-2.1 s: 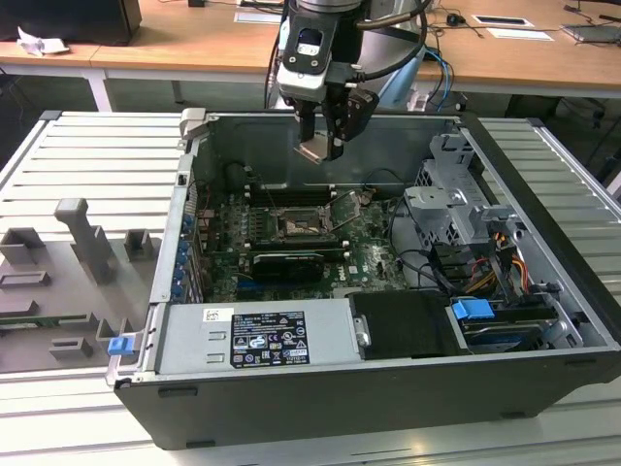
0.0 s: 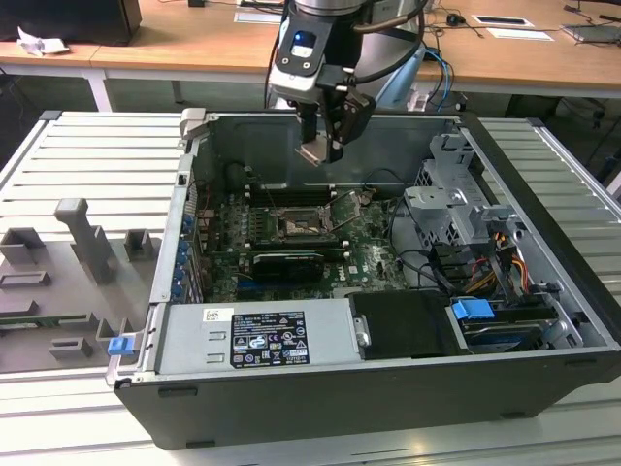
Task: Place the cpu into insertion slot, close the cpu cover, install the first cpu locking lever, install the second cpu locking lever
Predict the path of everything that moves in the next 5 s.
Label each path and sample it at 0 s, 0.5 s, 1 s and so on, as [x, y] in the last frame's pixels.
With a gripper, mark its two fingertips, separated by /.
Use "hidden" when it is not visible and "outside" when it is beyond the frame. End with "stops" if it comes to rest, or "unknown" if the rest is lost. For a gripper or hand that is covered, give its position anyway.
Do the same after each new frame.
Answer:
silver CPU chip: [317, 149] [318, 150] [318, 151] [319, 159] [319, 170] [314, 176] [308, 181] [305, 186] [305, 192] [303, 197] [302, 204]
gripper: [331, 165]/[310, 148] [331, 166]/[311, 149] [331, 169]/[313, 151] [329, 176]/[316, 156] [327, 183]/[317, 163] [323, 195]/[317, 174] [313, 199]/[308, 178] [310, 201]/[306, 181] [309, 208]/[306, 188] [307, 214]/[303, 194] [305, 220]/[302, 200]

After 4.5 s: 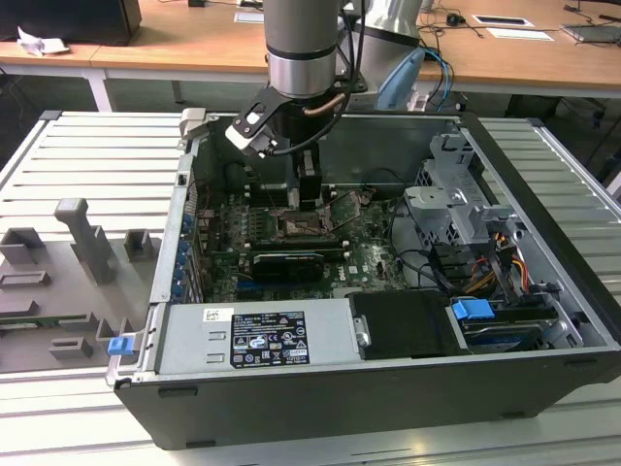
silver CPU chip: [303, 197] [302, 204] [302, 209] [302, 214] [302, 217] stops
gripper: [307, 214]/[303, 194] [305, 220]/[302, 200] [305, 225]/[301, 205] [304, 230]/[301, 210] [303, 233]/[300, 213] [303, 235]/[300, 215] [302, 235]/[300, 216] [303, 237]/[301, 218] [303, 238]/[301, 218] [303, 240]/[300, 214] [303, 238]/[301, 213]

